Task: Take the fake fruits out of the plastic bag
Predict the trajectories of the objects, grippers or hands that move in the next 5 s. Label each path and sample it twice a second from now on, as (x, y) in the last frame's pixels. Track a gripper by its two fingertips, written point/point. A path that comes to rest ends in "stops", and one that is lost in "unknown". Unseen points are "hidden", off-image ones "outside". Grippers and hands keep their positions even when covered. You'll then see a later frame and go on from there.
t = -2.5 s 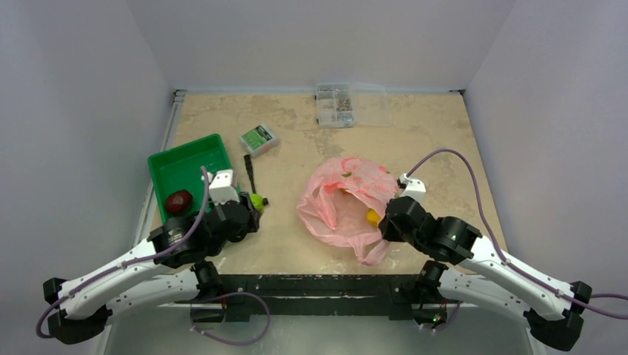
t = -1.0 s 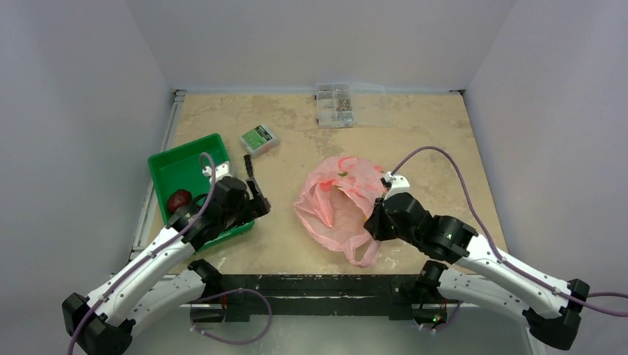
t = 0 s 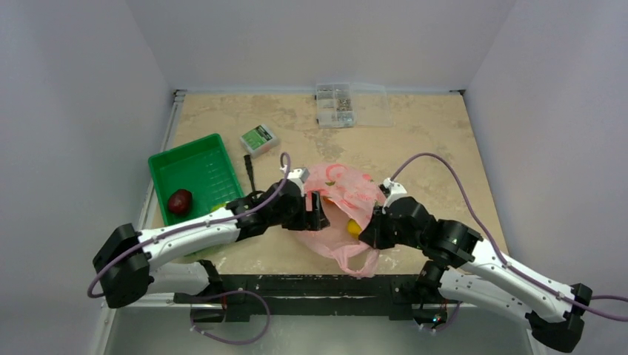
small yellow lemon: (355, 228) (361, 228) hidden hidden hidden hidden (352, 220) hidden hidden (346, 212) (284, 198)
robot's left gripper: (307, 222)/(328, 223) (345, 221)/(357, 223) (361, 221)/(374, 224) (357, 219)/(378, 221) (357, 217)/(371, 219) (349, 216)/(363, 218) (332, 226)/(351, 228) (329, 222)/(357, 223) (332, 217)/(354, 217) (332, 210)/(345, 211) (277, 190)/(292, 190)
robot's right gripper: (360, 236)/(361, 236) (378, 244)/(380, 244) (381, 238)/(382, 239) (381, 238)/(382, 239) (382, 237)/(383, 237) (385, 230)/(386, 231) (381, 236)/(382, 236) (378, 241)/(379, 241) (378, 240)/(379, 240) (378, 237)/(379, 237) (380, 229)/(382, 229)

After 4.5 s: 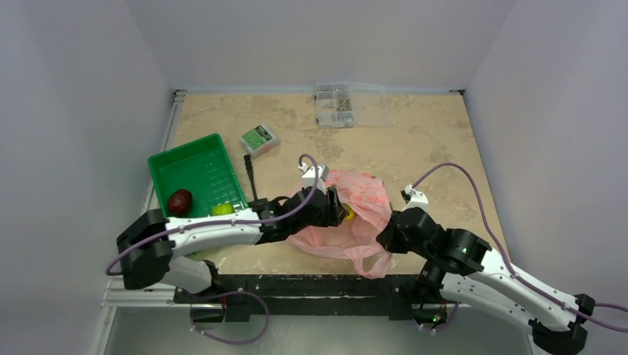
pink plastic bag: (342, 221) (342, 217) (344, 218) (354, 223) (354, 222) (339, 214) (315, 198) (309, 206) (312, 222) stops
small yellow lemon: (346, 212) (283, 198) hidden hidden hidden (207, 228) (207, 228) hidden hidden (207, 228) hidden
green and orange mango: hidden (335, 204) hidden hidden hidden (338, 201) (313, 196) (297, 202) (295, 211) hidden hidden
brown kiwi: hidden (370, 214) hidden hidden hidden hidden hidden hidden (329, 220) stops
robot's left gripper: (332, 211)/(345, 212) (279, 190)/(293, 190) (221, 204)/(237, 198) (204, 210)/(218, 201) (203, 215)/(217, 205) (200, 215)/(226, 195) (229, 205)/(253, 193) (265, 211)/(279, 208) (303, 232)/(317, 235) (304, 218)/(320, 218) (310, 215)/(320, 214)
robot's right gripper: (378, 237)/(379, 237) (380, 229)/(382, 229) (385, 233)/(386, 233) (405, 236)/(407, 237) (401, 231)/(402, 232) (382, 223)/(383, 223) (314, 175)/(315, 174) (342, 233)/(343, 232) stops

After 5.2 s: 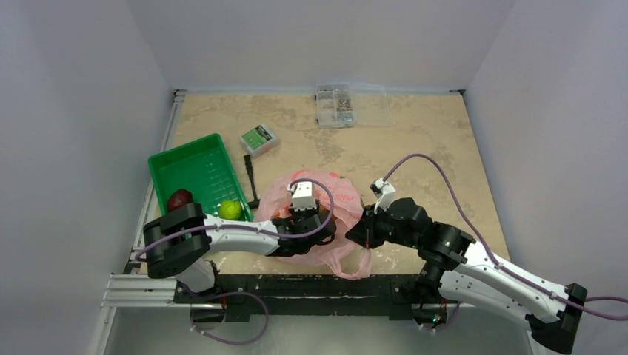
pink plastic bag: (312, 221) (313, 221) (317, 219) (328, 214) (339, 212) stops
large yellow fruit: hidden hidden (320, 213) (306, 209) (243, 180) hidden hidden hidden (205, 207) stops
brown kiwi: (328, 218) (328, 219) (331, 219) (345, 215) (363, 218) (363, 218) (362, 218) (360, 220) stops
robot's left gripper: (312, 215)/(320, 214) (316, 214)/(317, 213) (311, 224)/(313, 224) (290, 220)/(291, 221) (234, 196)/(235, 196) (209, 203)/(211, 202) (210, 208)/(232, 199) (298, 220)/(311, 223) (332, 220)/(347, 230) (328, 199)/(344, 211) (312, 189)/(333, 202)
robot's right gripper: (346, 234)/(347, 234) (346, 234)/(347, 234) (349, 231)/(350, 231) (368, 219)/(369, 219) (375, 217)/(377, 217) (375, 218)/(376, 218) (372, 219)/(373, 219) (366, 233)/(367, 233) stops

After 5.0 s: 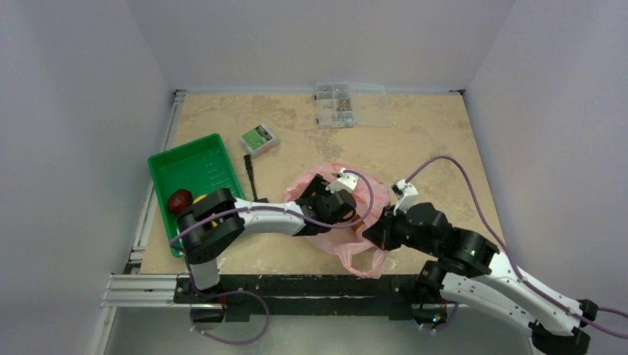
green and orange mango: hidden hidden (341, 218) (342, 223) (314, 208) (269, 180) (223, 151) (211, 151) (204, 158) (210, 164) (210, 166)
robot's left gripper: (312, 189)/(332, 203) (317, 194)/(331, 203) (322, 207)/(337, 217) (329, 225)/(340, 236) (300, 191)/(311, 196) (198, 188)/(218, 179) (195, 147)/(214, 143) (204, 159)/(220, 154) (194, 165)/(210, 159) (189, 169)/(214, 157) (224, 150)/(251, 146)

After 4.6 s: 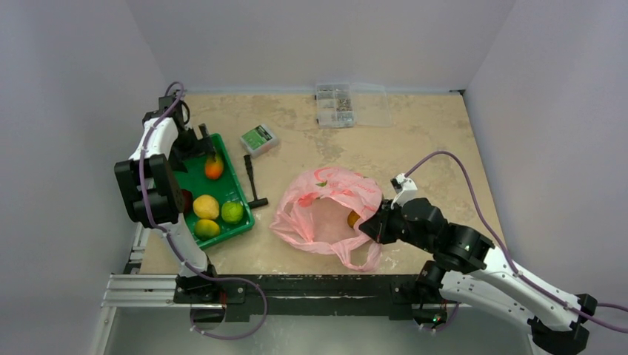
pink plastic bag: (328, 214) (331, 216) (333, 218) (335, 218) (341, 215) (351, 214) (356, 214) (354, 215) (354, 217) (353, 218) (348, 218)
robot's left gripper: (188, 171)/(214, 160) (246, 147)/(269, 147) (318, 198)/(329, 210) (337, 207)/(352, 211) (345, 212)/(365, 212) (366, 221)/(387, 221) (369, 223)/(383, 224) (359, 223)/(371, 226) (350, 217)/(362, 222) (324, 210)/(332, 223) (225, 150)/(238, 157)

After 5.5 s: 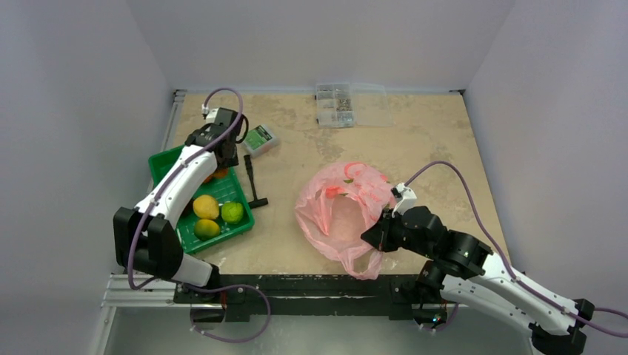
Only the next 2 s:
pink plastic bag: (345, 216) (344, 216) (344, 216) (356, 204) (370, 190)
brown kiwi: (220, 172) (224, 182) (229, 192) stops
robot's left gripper: (210, 166)/(224, 163) (215, 183)/(227, 178) (209, 191)/(234, 180) (216, 175)/(243, 163) (241, 162)/(268, 167)
robot's right gripper: (362, 235)/(363, 235) (362, 235)/(363, 235) (363, 234)/(364, 234) (366, 229)/(367, 229) (382, 197)/(402, 203)

